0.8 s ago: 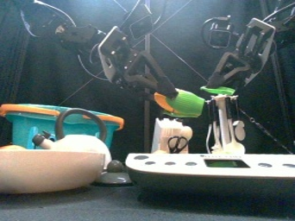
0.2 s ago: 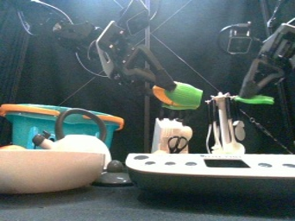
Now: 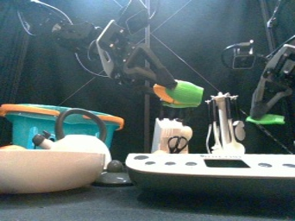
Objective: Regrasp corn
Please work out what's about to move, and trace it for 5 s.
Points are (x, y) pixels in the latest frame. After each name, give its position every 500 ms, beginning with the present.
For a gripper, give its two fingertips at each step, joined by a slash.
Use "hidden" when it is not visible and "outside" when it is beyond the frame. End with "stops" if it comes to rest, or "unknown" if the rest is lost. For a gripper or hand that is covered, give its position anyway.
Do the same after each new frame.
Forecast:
toy corn with green husk: (179, 94) (180, 91) (181, 90) (182, 88) (185, 86) (188, 84) (189, 80) (190, 80) (192, 79) (195, 77) (196, 77)
left gripper: (175, 86)/(165, 92) (176, 84)/(165, 91) (179, 80)/(168, 92) (183, 77)/(170, 92) (188, 75)/(174, 91) (194, 72)/(178, 89) (193, 70)/(179, 87) (193, 69)/(179, 86) (190, 66)/(180, 83) (187, 63)/(180, 80) (185, 70)/(181, 84)
right gripper: (252, 118)/(256, 119) (253, 136)/(257, 137) (230, 103)/(233, 105) (210, 77)/(213, 80) (203, 74)/(207, 79) (195, 72)/(201, 78) (196, 76)/(201, 79) (194, 79)/(200, 82) (197, 77)/(202, 80) (200, 76)/(205, 79) (201, 76)/(206, 79)

